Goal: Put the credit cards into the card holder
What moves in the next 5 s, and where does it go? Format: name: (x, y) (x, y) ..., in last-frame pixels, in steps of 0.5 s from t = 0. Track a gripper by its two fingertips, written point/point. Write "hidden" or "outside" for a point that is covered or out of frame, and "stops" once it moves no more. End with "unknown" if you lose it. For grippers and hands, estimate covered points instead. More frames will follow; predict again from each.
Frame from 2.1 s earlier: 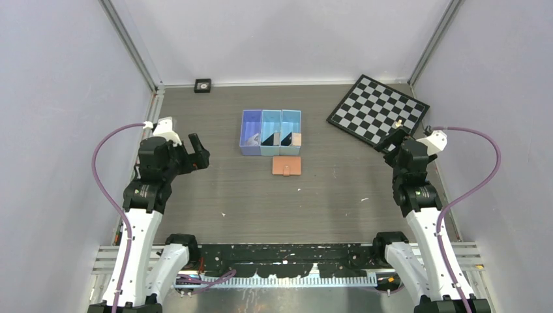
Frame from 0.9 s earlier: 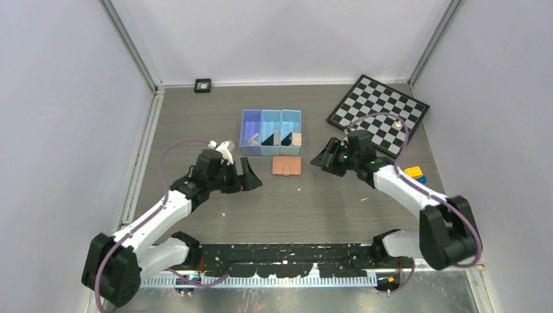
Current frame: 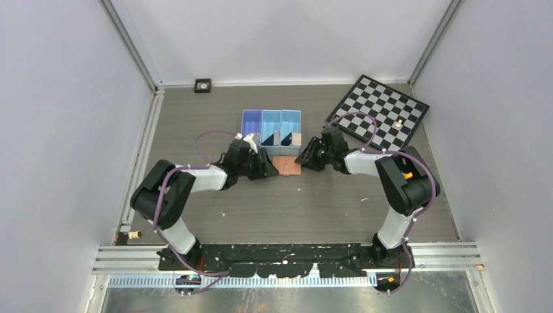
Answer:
brown leather card holder: (287, 166) (291, 165) (297, 185) (291, 200) (291, 199) (294, 197) (293, 197) (293, 197) (293, 197) (291, 197) (288, 199)
robot's left gripper: (269, 174)/(278, 172) (279, 171)/(287, 172) (295, 210)/(302, 214) (271, 198)/(285, 204) (267, 202)/(279, 205) (276, 197)/(288, 200) (282, 193)/(289, 195) stops
robot's right gripper: (296, 161)/(302, 164) (297, 158)/(304, 161) (288, 176)/(295, 176) (296, 173)/(309, 174) (291, 193)/(300, 192) (292, 196)/(300, 195) (296, 191)/(304, 190) (296, 196)/(302, 196) (298, 197)/(300, 197) (295, 200)/(297, 199) (287, 209)/(287, 209)

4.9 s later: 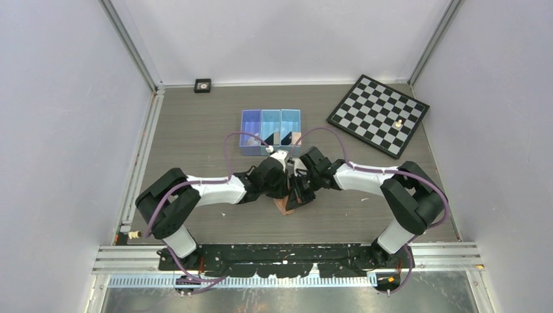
brown leather card holder: (288, 198) (288, 200) (282, 206) (281, 207) (285, 201) (291, 203) (299, 202) (305, 202) (308, 202) (311, 203) (313, 204)
robot's left gripper: (284, 192)/(288, 192) (281, 193)/(283, 193) (268, 203)/(276, 203) (262, 205)/(273, 205) (268, 197)/(282, 199) (274, 196)/(289, 198) (278, 197)/(290, 198) (281, 199)/(292, 200) (283, 198)/(291, 198) (293, 197)/(296, 197) (293, 198)/(293, 198)
robot's right gripper: (287, 209)/(287, 209) (290, 202)/(294, 201) (292, 206)/(306, 208) (288, 208)/(298, 210) (294, 196)/(294, 196) (296, 194)/(296, 194) (324, 196)/(324, 196) (336, 200)/(336, 200) (339, 203)/(339, 203) stops

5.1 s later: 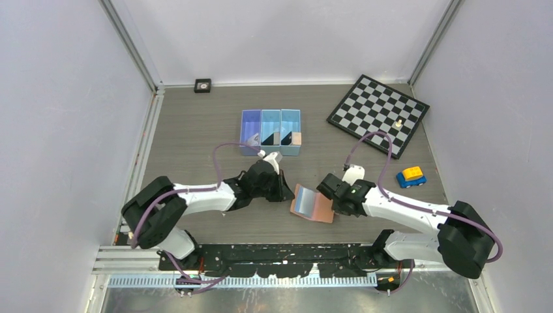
brown leather card holder: (313, 204) (312, 204) (311, 204) (309, 204) (309, 193) (309, 182) (310, 177) (311, 174) (309, 174) (307, 176) (292, 190)
robot's left gripper: (293, 196)/(294, 196) (291, 192)/(292, 192) (289, 194)/(291, 194) (287, 195)/(290, 195) (276, 187)/(287, 186) (277, 186)/(288, 185) (284, 184)/(292, 183) (288, 183)/(294, 180) (288, 182)/(291, 180) (288, 179)/(288, 179) (269, 193)/(270, 193)
robot's right gripper: (341, 207)/(342, 207) (340, 194)/(352, 197) (327, 198)/(344, 204) (323, 209)/(328, 212) (315, 195)/(315, 195) (313, 186)/(313, 186) (312, 180)/(312, 180) (312, 179)/(312, 179) (313, 179)/(313, 179) (315, 184)/(315, 184) (316, 191)/(328, 195)

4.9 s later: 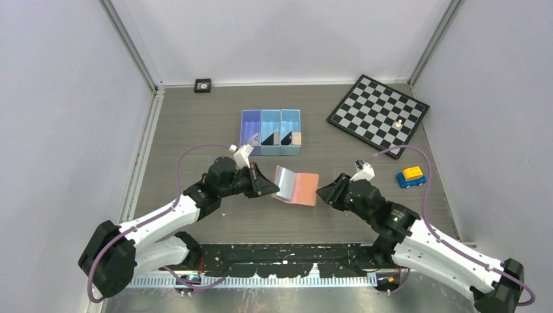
brown leather card holder: (296, 186) (284, 200) (286, 203) (286, 203) (286, 202) (283, 202) (278, 203) (275, 204) stops
robot's left gripper: (277, 188)/(278, 188) (268, 200)/(269, 200) (270, 202)/(273, 202) (272, 201)/(277, 201) (274, 200)/(277, 200) (274, 199)/(276, 199) (260, 200)/(261, 200) (245, 201)/(256, 202) (251, 188)/(270, 192) (243, 183)/(262, 186) (234, 179)/(254, 181)
robot's right gripper: (318, 191)/(323, 193) (307, 190)/(316, 193) (295, 200)/(302, 202) (293, 201)/(298, 203) (291, 200)/(296, 202) (291, 200)/(295, 202) (305, 202)/(312, 204) (302, 193)/(313, 196) (303, 164)/(321, 168) (297, 138)/(316, 143) (290, 139)/(308, 142)

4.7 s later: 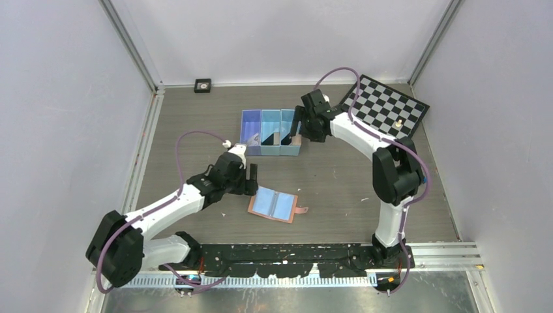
robot's right gripper: (292, 135)/(311, 139) (288, 139)/(306, 143) (290, 140)/(307, 143) (293, 138)/(309, 141) (296, 138)/(308, 140) (299, 137)/(308, 139) (303, 136)/(309, 137) (303, 137)/(311, 138) stops

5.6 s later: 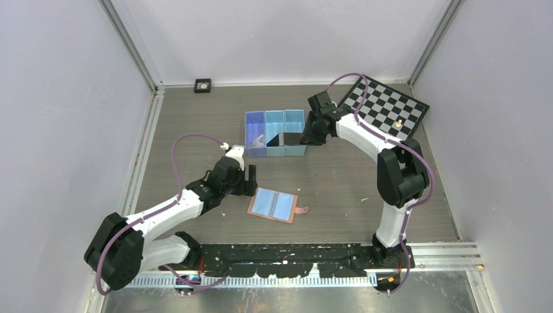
black credit card: (295, 138) (295, 140) (295, 159) (296, 184) stops
robot's left gripper: (236, 181)/(256, 184) (236, 181)/(256, 184) (236, 180)/(256, 183) (242, 180)/(261, 184) (255, 178)/(272, 181) (246, 172)/(265, 174) stops
robot's right gripper: (302, 141)/(308, 144) (305, 143)/(307, 144) (308, 144)/(312, 146) (303, 151)/(317, 154) (305, 152)/(321, 154) (297, 136)/(314, 138) (295, 138)/(311, 140) (299, 139)/(314, 140) (301, 139)/(315, 140) (306, 136)/(314, 137) (308, 136)/(312, 136)

